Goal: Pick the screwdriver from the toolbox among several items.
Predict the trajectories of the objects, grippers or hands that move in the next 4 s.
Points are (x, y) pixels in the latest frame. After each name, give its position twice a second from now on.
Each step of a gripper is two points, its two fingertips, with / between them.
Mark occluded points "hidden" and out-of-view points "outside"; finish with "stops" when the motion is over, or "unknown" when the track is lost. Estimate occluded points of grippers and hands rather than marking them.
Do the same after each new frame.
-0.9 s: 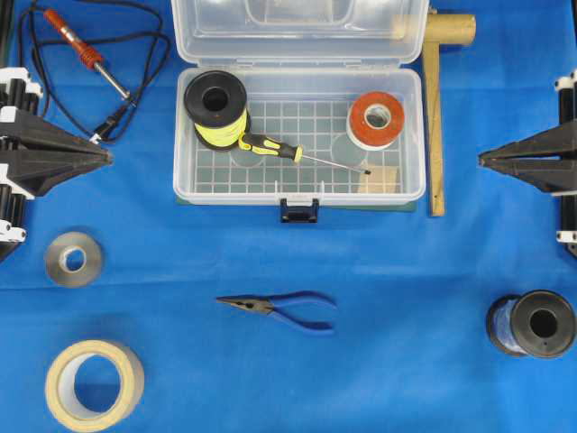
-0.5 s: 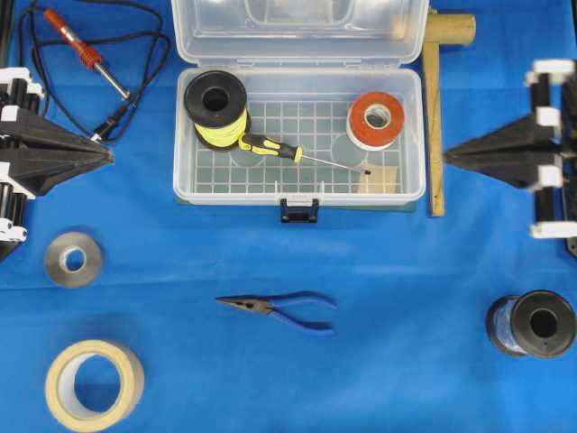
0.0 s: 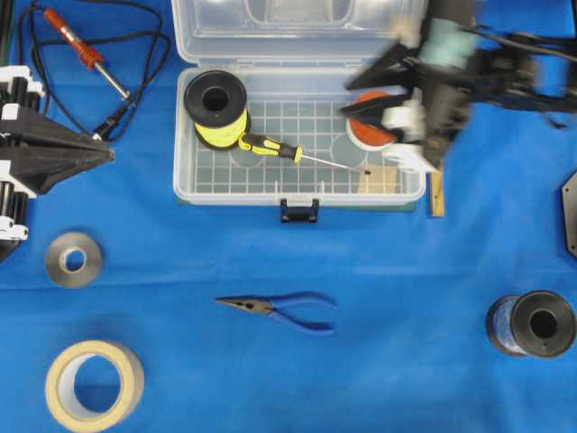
yellow and black screwdriver: (298, 154) (298, 154) (309, 145) (319, 136) (312, 179) (292, 260) (284, 293) stops
robot's left gripper: (105, 153)/(104, 158) (105, 151)/(105, 157) (107, 153)/(106, 159) (107, 148)/(106, 154) (107, 145)/(107, 151) (106, 144)/(106, 149) (105, 143)/(105, 149) (103, 143)/(103, 148) (101, 142)/(101, 147)
robot's right gripper: (338, 117)/(350, 81) (279, 146)/(297, 105) (273, 157)/(286, 128) (284, 136)/(292, 118) (278, 242)/(283, 218) (258, 293)/(263, 273) (253, 299)/(259, 277) (255, 291)/(268, 234) (376, 263)/(378, 195)

